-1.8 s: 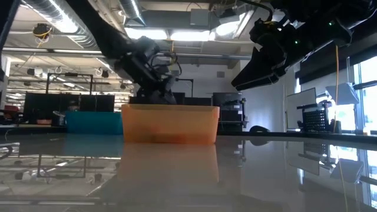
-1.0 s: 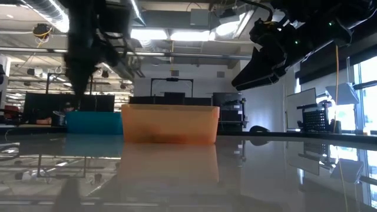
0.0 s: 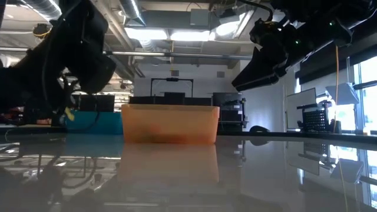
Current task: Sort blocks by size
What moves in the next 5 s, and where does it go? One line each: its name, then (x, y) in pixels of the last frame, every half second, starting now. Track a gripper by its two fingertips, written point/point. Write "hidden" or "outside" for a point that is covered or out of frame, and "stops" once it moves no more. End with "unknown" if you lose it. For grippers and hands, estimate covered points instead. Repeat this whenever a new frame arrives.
small blue cube: hidden hidden hidden hidden hidden (22, 131) (22, 131) (22, 131) (37, 125) (60, 117) (107, 104)
robot's left gripper: outside outside outside outside (4, 117)/(3, 118) (37, 105)/(32, 105) (39, 114)/(34, 118) (37, 115)/(30, 119) (29, 134)/(22, 137) (49, 127)/(45, 128) (117, 106)/(117, 105)

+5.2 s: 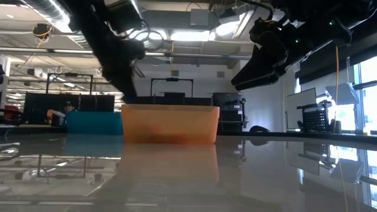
small blue cube: (128, 98) (163, 95) hidden hidden hidden hidden hidden hidden hidden hidden hidden
robot's left gripper: (133, 100)/(134, 100) (164, 91)/(168, 91) (178, 107)/(182, 106) (178, 106)/(184, 105) (178, 98)/(185, 96) (174, 84)/(179, 83) (141, 100)/(142, 99) (77, 105)/(71, 105) outside outside outside

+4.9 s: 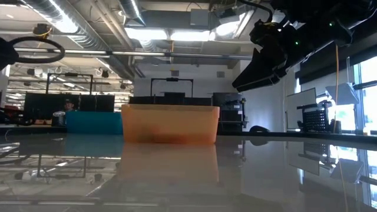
long light blue block: hidden hidden hidden hidden hidden (39, 133) (42, 133) (39, 133) (53, 121) (102, 89) (112, 89)
robot's left gripper: outside outside outside outside outside (66, 134)/(64, 134) (54, 133)/(44, 133) (47, 143)/(41, 144) (61, 126)/(55, 126) (108, 89)/(109, 89) (120, 85)/(124, 86)

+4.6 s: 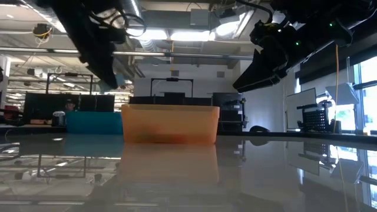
long light blue block: (111, 83) (112, 91) (112, 99) (111, 102) (110, 104) hidden hidden hidden hidden hidden hidden
robot's left gripper: (113, 87)/(115, 87) (118, 86)/(123, 87) (112, 100)/(117, 102) (112, 103)/(117, 104) (109, 105)/(114, 107) (109, 101)/(117, 103) (111, 91)/(114, 88) (26, 99)/(18, 92) outside outside outside

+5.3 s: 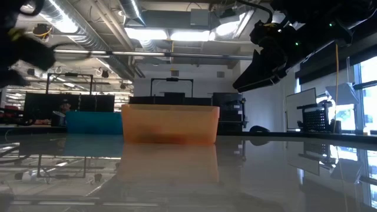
dark reddish-brown block: hidden (101, 79) (108, 90) (108, 101) hidden hidden hidden hidden hidden hidden hidden
robot's left gripper: outside (93, 87)/(93, 85) (109, 90)/(114, 91) (107, 110)/(114, 112) (114, 99)/(122, 100) (96, 99)/(96, 95) (11, 99)/(8, 94) outside outside outside outside

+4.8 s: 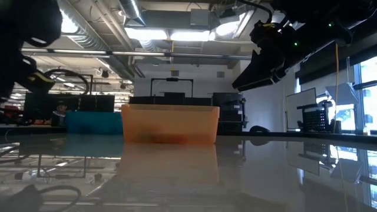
small dark blue block: hidden hidden hidden hidden hidden hidden (150, 69) (172, 79) hidden hidden hidden
robot's left gripper: outside outside outside outside outside (45, 97)/(36, 95) (161, 66)/(161, 64) (175, 87)/(178, 87) (174, 106)/(178, 107) (170, 100)/(178, 101) (156, 80)/(160, 78)
robot's right gripper: (234, 86)/(239, 90) (234, 86)/(239, 90) (234, 86)/(239, 90) (234, 86)/(239, 90) (234, 86)/(239, 90) (233, 85)/(238, 89) (232, 84)/(237, 88) (226, 73)/(232, 79) (226, 73)/(232, 79) (226, 74)/(232, 79) (228, 77)/(234, 82)

